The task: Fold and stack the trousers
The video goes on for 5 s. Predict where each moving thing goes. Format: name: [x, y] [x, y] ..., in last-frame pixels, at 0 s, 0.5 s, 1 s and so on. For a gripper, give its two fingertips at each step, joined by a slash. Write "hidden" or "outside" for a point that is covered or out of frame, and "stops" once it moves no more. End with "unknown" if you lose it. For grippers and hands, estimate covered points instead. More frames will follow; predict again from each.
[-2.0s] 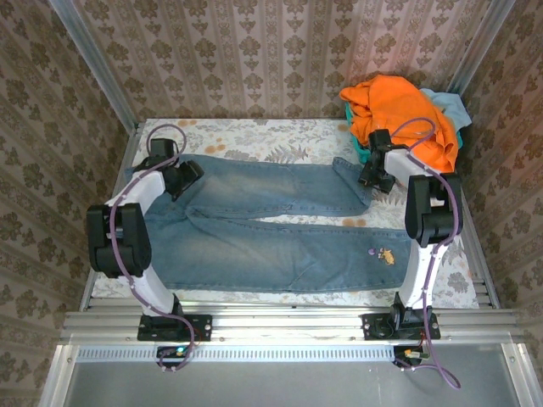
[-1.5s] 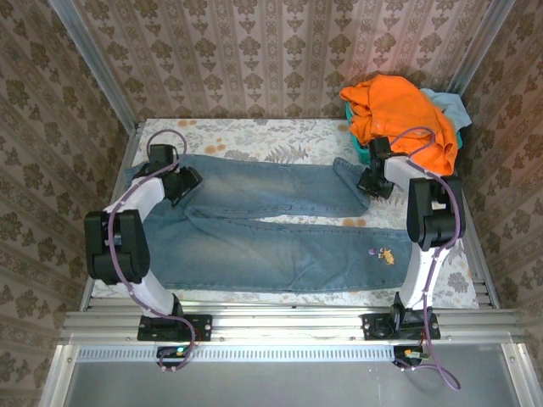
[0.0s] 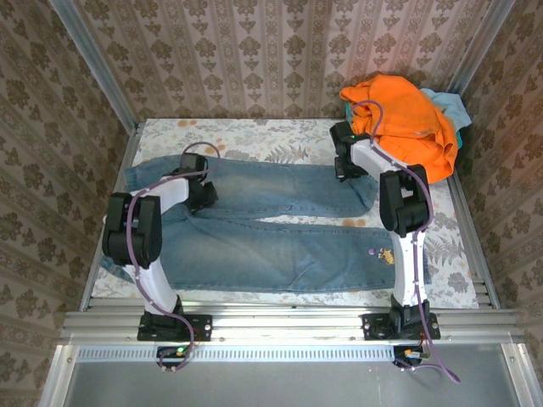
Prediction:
blue denim trousers: [247, 229] [250, 229] [253, 229] [254, 228] [254, 227] [254, 227] [254, 220] stops
robot's left gripper: [207, 202]/[209, 201] [204, 201]/[204, 200] [210, 197]/[217, 193] [233, 198]/[239, 194] [233, 189]/[243, 183] [218, 216]/[232, 209] [233, 224]/[247, 217] [203, 204]/[220, 193] [121, 271]/[124, 253] [111, 279]/[114, 263] [112, 265]/[112, 264]
robot's right gripper: [355, 174]/[355, 174] [382, 193]/[395, 197] [365, 193]/[379, 198] [362, 202]/[374, 207] [363, 185]/[376, 189] [320, 223]/[333, 225] [337, 230]/[349, 234] [337, 215]/[348, 219] [323, 216]/[334, 219] stops

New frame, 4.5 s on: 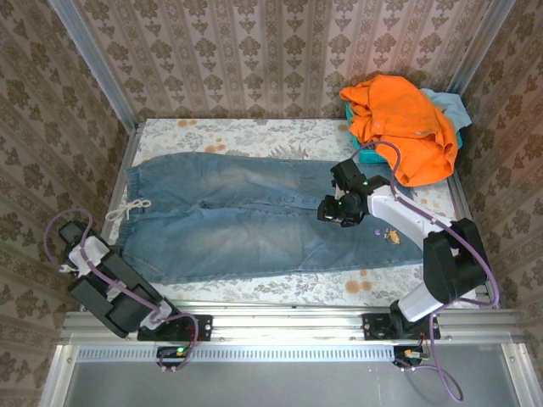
robot's left gripper: [111, 279]/[114, 262] [112, 266]/[112, 264] [106, 255]/[107, 254] [114, 250]/[114, 250] [118, 239]/[118, 239] [115, 234]/[115, 234] [105, 218]/[105, 218] [94, 220]/[95, 220] [122, 268]/[127, 247] [120, 277]/[125, 258] [115, 275]/[122, 256]
robot's right gripper: [322, 217]/[334, 220] [323, 217]/[336, 220] [325, 216]/[337, 219] [396, 224]/[407, 236] [421, 251]/[428, 268] [425, 254]/[425, 254] [433, 228]/[433, 229] [432, 209]/[432, 209] [417, 218]/[417, 219] [413, 217]/[413, 217] [412, 215]/[413, 215]

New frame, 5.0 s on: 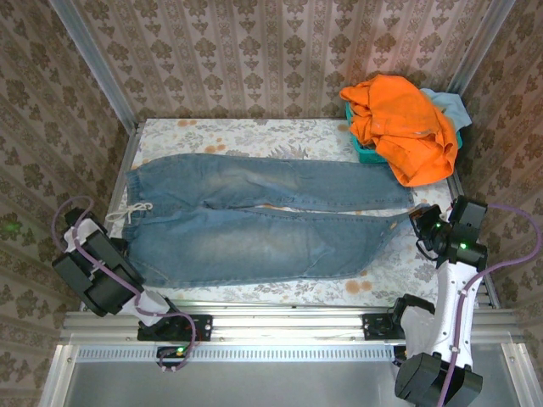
blue denim trousers: [253, 218] [252, 220] [249, 227] [253, 218] [258, 208] [256, 202] [249, 198] [253, 195] stops
robot's left gripper: [116, 275]/[122, 257] [121, 268]/[121, 267] [109, 258]/[109, 257] [100, 239]/[101, 239] [95, 208]/[95, 208] [94, 186]/[94, 186] [102, 176]/[102, 176] [103, 168]/[111, 157] [102, 173]/[115, 154] [139, 229]/[151, 210] [145, 226]/[152, 213]
robot's right gripper: [412, 215]/[413, 215] [412, 213]/[413, 214] [416, 211]/[417, 211] [429, 204]/[430, 204] [441, 192]/[441, 192] [429, 172]/[429, 173] [416, 158]/[417, 159] [413, 153]/[419, 161] [391, 134]/[402, 145] [372, 193]/[389, 209] [379, 204]/[393, 221]

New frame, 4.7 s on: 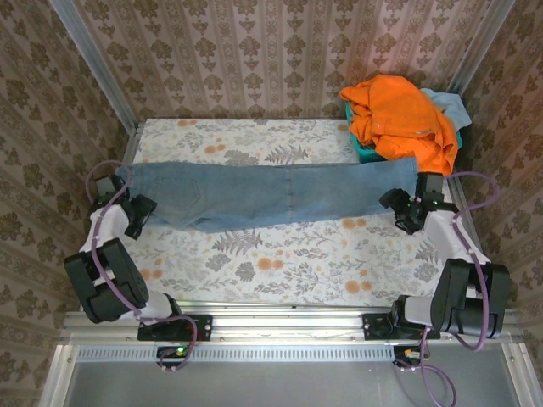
blue denim trousers: [253, 195] [253, 195] [252, 195] [253, 196] [259, 215] [263, 226] [264, 226] [263, 224] stops
robot's left gripper: [140, 227]/[151, 209] [146, 219]/[148, 215] [146, 215]/[146, 215] [139, 209]/[140, 209] [137, 216]/[137, 216] [133, 244]/[139, 225] [158, 204]/[176, 184] [171, 220]/[186, 200] [166, 208]/[185, 188] [202, 204]/[227, 193] [200, 212]/[224, 201]
robot's right gripper: [384, 201]/[400, 219] [378, 203]/[390, 217] [380, 194]/[381, 195] [386, 189]/[387, 190] [402, 221]/[403, 222] [397, 230]/[407, 242] [358, 203]/[374, 212] [333, 220]/[348, 225] [345, 211]/[361, 217] [403, 197]/[415, 210] [411, 211]/[415, 216]

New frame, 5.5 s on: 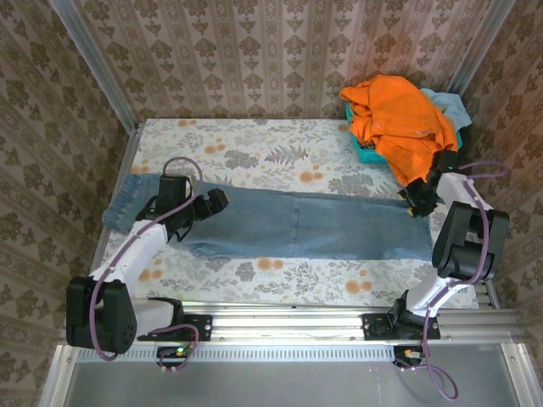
blue denim trousers: [261, 222] [261, 222] [260, 221] [260, 220] [260, 220] [258, 219] [249, 218] [241, 217] [238, 219] [235, 220] [224, 222]
robot's left gripper: [199, 212]/[223, 200] [200, 215]/[223, 203] [200, 214]/[223, 202] [200, 215]/[223, 203] [204, 198]/[228, 186] [210, 188]/[230, 175] [197, 186]/[213, 169] [197, 176]/[220, 162] [247, 204]/[270, 197] [243, 217]/[264, 207] [215, 210]/[235, 197]
robot's right gripper: [402, 199]/[408, 209] [384, 207]/[386, 210] [385, 195]/[385, 196] [376, 187]/[379, 191] [384, 189]/[394, 201] [391, 218]/[399, 230] [400, 221]/[406, 234] [390, 201]/[401, 211] [358, 221]/[371, 225] [340, 233]/[351, 240] [350, 228]/[362, 238]

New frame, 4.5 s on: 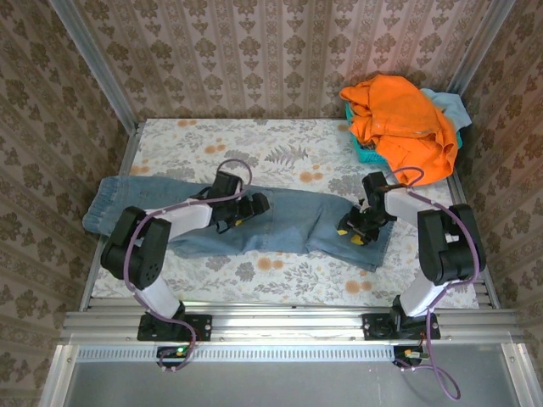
blue denim trousers: [235, 220] [224, 222] [221, 222] [220, 221] [228, 217] [213, 216] [200, 215] [192, 214] [187, 214] stops
robot's left gripper: [244, 217]/[265, 207] [215, 210]/[235, 197] [215, 209]/[235, 197] [215, 208]/[235, 197] [216, 205]/[238, 195] [191, 202]/[217, 190] [168, 217]/[193, 200] [167, 226]/[191, 207] [161, 229]/[183, 209] [155, 230]/[177, 208] [168, 226]/[190, 207]
robot's right gripper: [340, 233]/[351, 240] [349, 229]/[361, 238] [355, 248]/[369, 259] [354, 254]/[354, 254] [374, 217]/[375, 218] [336, 193]/[337, 193] [263, 184]/[264, 184] [225, 190]/[226, 190] [202, 193]/[202, 193] [177, 192]/[190, 197] [254, 190]/[270, 196]

